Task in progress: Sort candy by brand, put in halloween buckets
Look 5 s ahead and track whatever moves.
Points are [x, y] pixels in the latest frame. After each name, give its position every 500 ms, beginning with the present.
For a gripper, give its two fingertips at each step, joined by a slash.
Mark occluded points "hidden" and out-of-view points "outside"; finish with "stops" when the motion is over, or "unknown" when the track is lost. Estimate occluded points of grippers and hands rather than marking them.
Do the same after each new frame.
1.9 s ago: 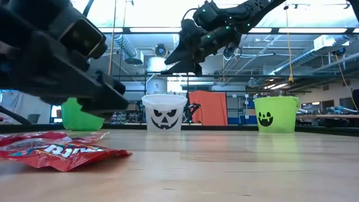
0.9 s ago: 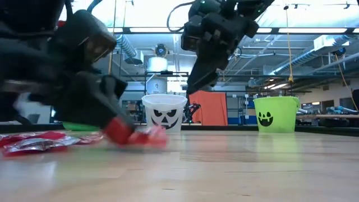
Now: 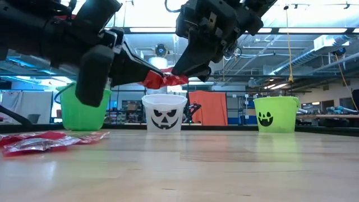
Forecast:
red Skittles packet: [164, 79] [156, 75] hidden hidden hidden hidden hidden hidden hidden hidden hidden
red and clear candy packet: [87, 137] [87, 137] [87, 137] [87, 137] [87, 137] [89, 136] [88, 128] [112, 85] [105, 60] [87, 70] hidden
robot's left gripper: [161, 74]/[162, 75] [159, 69]/[164, 71] [142, 55]/[153, 50] [124, 62]/[128, 60] [96, 117]/[95, 116] [88, 143]/[82, 143] [90, 136]/[89, 136] [109, 90]/[109, 90] [99, 61]/[99, 61] [81, 66]/[82, 66] [80, 75]/[86, 77]
robot's right gripper: [174, 73]/[174, 79] [161, 72]/[161, 73] [171, 71]/[172, 71] [172, 73]/[178, 77] [168, 82]/[171, 91] [161, 72]/[164, 80] [163, 73]/[165, 82] [177, 75]/[176, 85] [182, 80]/[181, 88] stops

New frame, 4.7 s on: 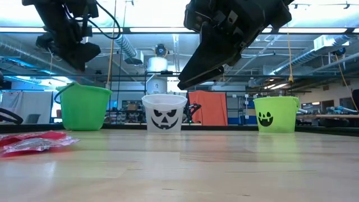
red and clear candy packet: [38, 137] [38, 137] [38, 137] [38, 138] [44, 136] [65, 107] [83, 66] [80, 62] [76, 68] hidden hidden
robot's left gripper: [77, 68]/[82, 70] [84, 78]/[86, 77] [74, 73]/[66, 66] [48, 124]/[38, 121] [52, 143]/[40, 144] [71, 104]/[70, 104] [87, 54]/[87, 54] [77, 53]/[77, 53] [75, 52]/[78, 55] [82, 68]/[87, 72] [89, 80]/[91, 82]
robot's right gripper: [181, 80]/[180, 88] [181, 78]/[179, 86] [181, 76]/[179, 84] [180, 74]/[178, 83] [178, 72]/[177, 81] [178, 72]/[176, 80] [178, 71]/[176, 80] [180, 75]/[178, 83] [181, 76]/[179, 84] [180, 78]/[179, 85] [178, 79]/[177, 86]

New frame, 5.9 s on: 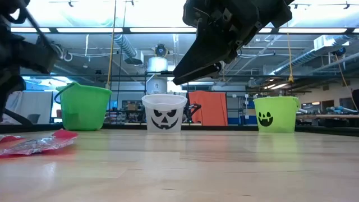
red and clear candy packet: [7, 139] [20, 130] [34, 122] [56, 98] [79, 70] hidden hidden hidden hidden hidden hidden
red and clear candy packet: [37, 144] [37, 144] [37, 144] [37, 144] [37, 144] [37, 144] [37, 144] [37, 144] [37, 144] [37, 144] [64, 136]
robot's left gripper: outside outside [23, 124]/[22, 125] [72, 72]/[72, 72] [76, 56]/[76, 57] [77, 63]/[78, 64] [78, 65]/[84, 68] [107, 72]/[107, 68] [90, 77]/[80, 66] [74, 124]/[56, 121] [69, 143]/[61, 143]

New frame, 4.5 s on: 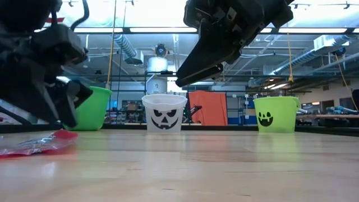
red and clear candy packet: [37, 144] [64, 136] [92, 127] [111, 95] [102, 76] hidden hidden hidden hidden hidden hidden
robot's left gripper: [74, 124]/[56, 121] [69, 143]/[61, 143] [88, 125]/[87, 125] [112, 78]/[112, 78] [97, 59]/[97, 59] [76, 67]/[80, 68] [100, 71]/[104, 71] [106, 55]/[103, 50] [62, 78]/[50, 72] [27, 126]/[9, 125] [10, 141]/outside
robot's right gripper: [179, 77]/[178, 85] [179, 77]/[179, 85] [178, 76]/[178, 84] [176, 73]/[176, 82] [178, 73]/[177, 82] [177, 73]/[177, 82] [164, 61]/[165, 71] [153, 46]/[155, 57] [155, 51]/[158, 61] [155, 51]/[158, 61] [157, 55]/[160, 65]

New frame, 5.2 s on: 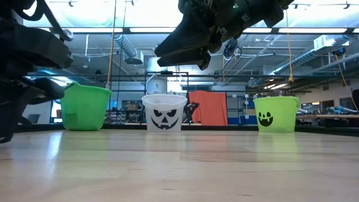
red and clear candy packet: hidden hidden [25, 115] [111, 61] [91, 61] hidden hidden hidden hidden hidden hidden
robot's left gripper: [2, 141]/outside outside [47, 104]/[46, 104] [99, 51]/[100, 51] [80, 47]/[80, 47] [73, 47]/[79, 50] [110, 51]/[113, 49] [131, 50]/[131, 46] [120, 17]/[120, 12] [102, 21]/[101, 17] [97, 21]/[95, 18]
robot's right gripper: [157, 54]/[160, 64] [158, 56]/[160, 65] [158, 56]/[160, 65] [161, 63]/[163, 71] [158, 58]/[160, 67] [158, 58]/[161, 67] [153, 49]/[155, 57] [150, 30]/[152, 40] [192, 9]/[194, 16] [223, 5]/[223, 14] [256, 6]/[254, 13]

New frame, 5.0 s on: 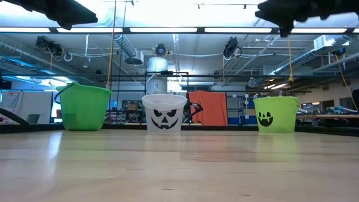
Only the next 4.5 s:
robot's left gripper: [97, 21]/[95, 18] [102, 28]/[101, 25] [87, 27]/[87, 27] [86, 31]/[86, 31] [86, 31]/[86, 31] [87, 34]/[87, 34] [89, 44]/[89, 44] [88, 48]/[88, 48] [89, 48]/[89, 48] [90, 44]/[89, 44]
robot's right gripper: [256, 6]/[254, 13] [263, 28]/[263, 29] [271, 31]/[271, 31] [271, 38]/[271, 38] [277, 44]/[277, 44] [279, 53]/[279, 54] stops

